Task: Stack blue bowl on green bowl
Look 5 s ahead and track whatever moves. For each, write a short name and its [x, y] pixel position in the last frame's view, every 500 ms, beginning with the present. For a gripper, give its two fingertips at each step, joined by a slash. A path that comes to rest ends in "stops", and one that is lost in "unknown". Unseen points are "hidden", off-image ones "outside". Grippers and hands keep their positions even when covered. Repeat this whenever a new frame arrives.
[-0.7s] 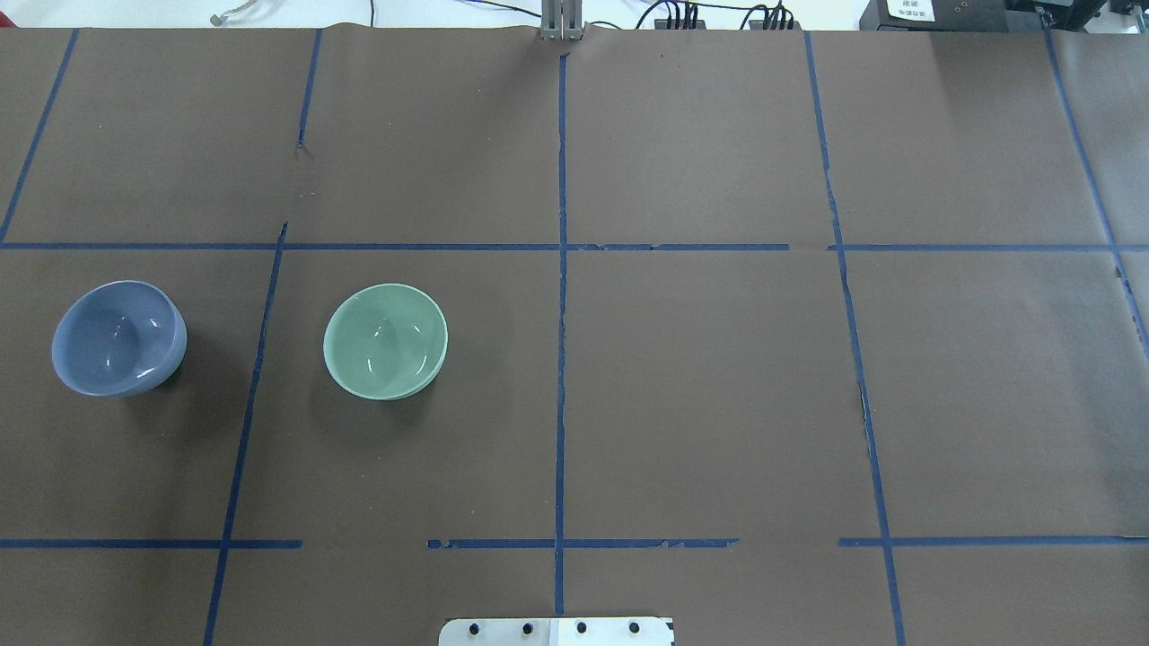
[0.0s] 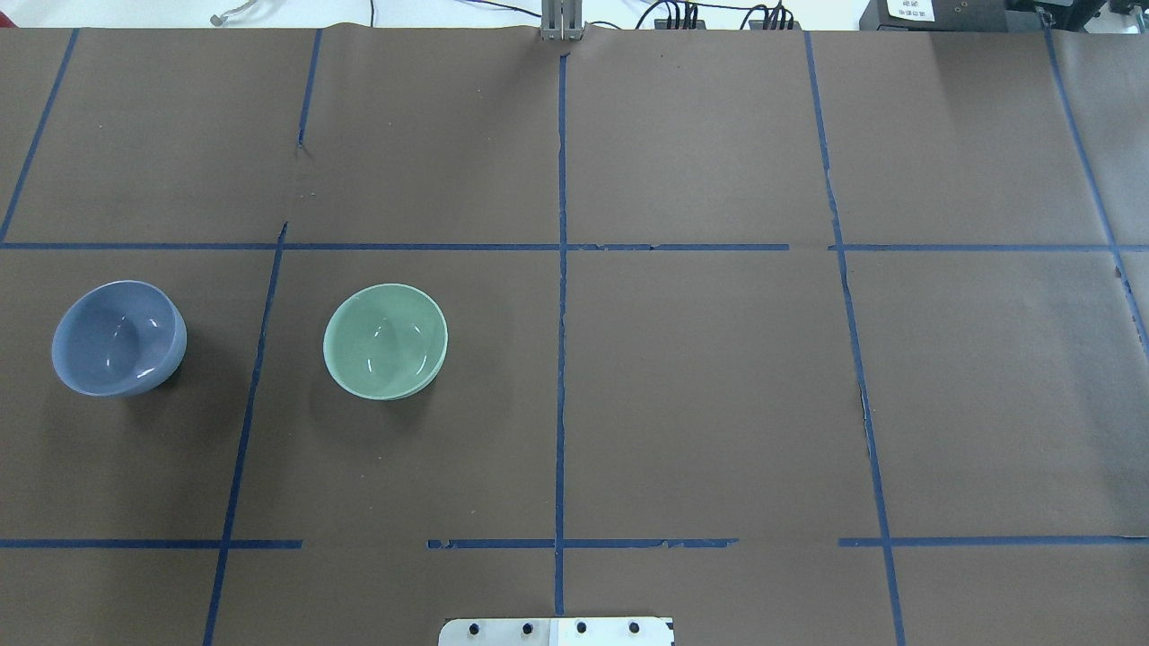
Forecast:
blue bowl: [118, 339] [118, 339] [118, 339] [118, 339] [117, 339] [113, 347] [79, 327] [92, 294] [198, 282] [333, 295] [361, 316]
robot's left gripper: outside outside outside/[53, 315] [26, 342]/[86, 344] [52, 348]/[82, 349] [68, 346]/[71, 346] [27, 327]/[30, 327] outside [159, 299]/[162, 298] [279, 312]/[283, 311] [303, 328]/[306, 327]

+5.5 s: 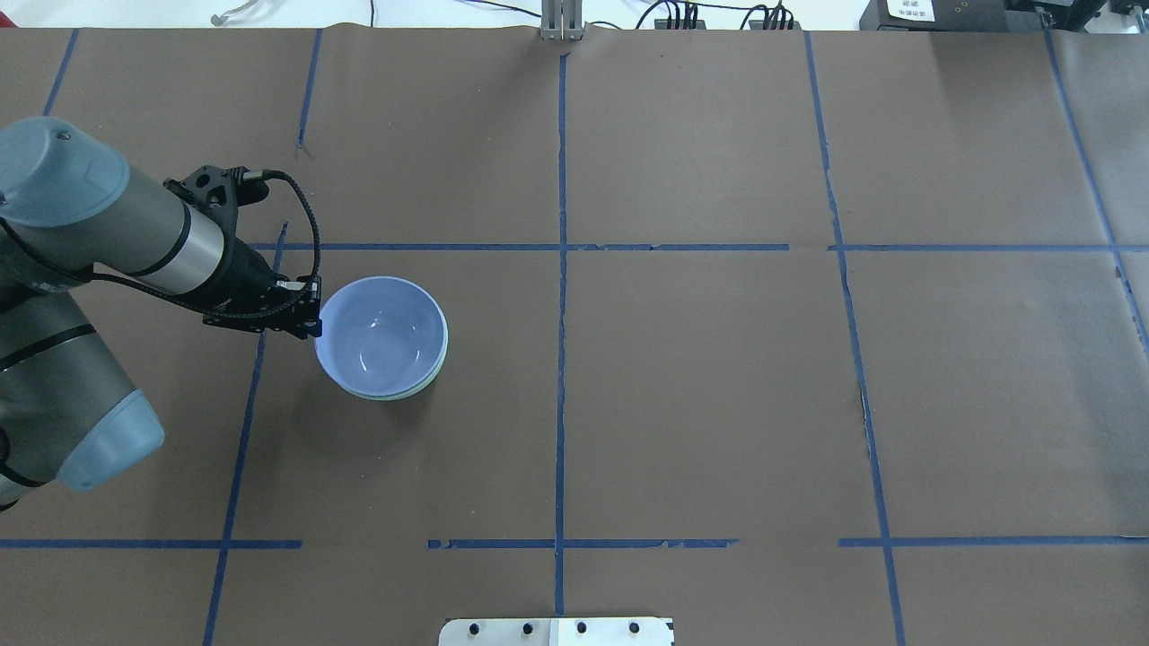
robot's left gripper: [309, 331]/[317, 330] [293, 331]/[338, 324] [253, 287]/[320, 279] [111, 181]/[184, 194] outside outside outside outside outside outside outside

